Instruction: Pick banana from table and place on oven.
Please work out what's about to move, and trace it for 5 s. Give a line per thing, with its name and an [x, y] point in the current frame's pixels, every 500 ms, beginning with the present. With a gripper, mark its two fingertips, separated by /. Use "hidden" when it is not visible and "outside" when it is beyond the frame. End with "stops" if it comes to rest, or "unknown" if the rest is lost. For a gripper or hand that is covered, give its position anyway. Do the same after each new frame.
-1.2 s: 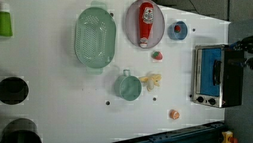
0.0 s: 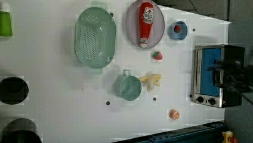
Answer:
peeled yellow toy banana: [151, 81] [151, 81] [151, 81] [151, 81] [153, 79] [163, 75] [208, 66] [236, 70] [244, 82] [240, 85] [237, 81]
black robot gripper: [208, 69]/[217, 85] [173, 73]/[185, 85] [163, 74]/[172, 85] [152, 75]/[160, 84] [152, 74]/[158, 81] [164, 70]/[169, 75] [211, 60]/[216, 68] [239, 65]/[244, 72] [246, 77]/[250, 84] [242, 79]/[247, 86] [241, 73]/[250, 83]

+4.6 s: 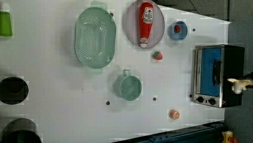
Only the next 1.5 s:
peeled yellow toy banana: [239, 85] [236, 80] stops
black robot gripper: [240, 78]/[245, 85] [241, 71]/[251, 82] outside outside

